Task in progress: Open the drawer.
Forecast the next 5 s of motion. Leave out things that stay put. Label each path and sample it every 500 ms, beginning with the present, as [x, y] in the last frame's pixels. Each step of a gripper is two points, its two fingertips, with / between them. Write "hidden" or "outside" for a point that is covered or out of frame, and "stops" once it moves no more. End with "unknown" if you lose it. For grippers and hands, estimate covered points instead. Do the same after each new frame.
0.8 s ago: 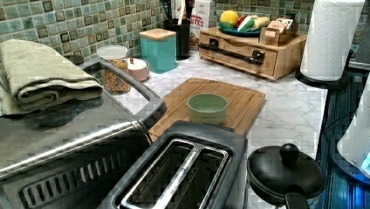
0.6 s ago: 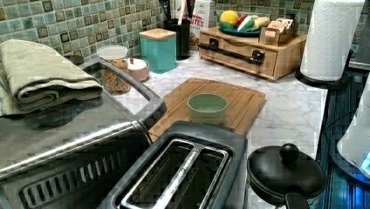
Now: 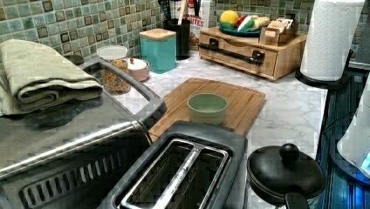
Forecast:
black robot gripper: [169, 19]/[197, 15] [181, 27]/[204, 21] [195, 35]/[214, 25] [201, 28]/[220, 19] [207, 28]/[224, 20] [211, 39]/[227, 31] [214, 50]/[230, 42] [214, 63]/[230, 53] [214, 69]/[229, 59] [212, 71]/[228, 61] [205, 72]/[222, 63]

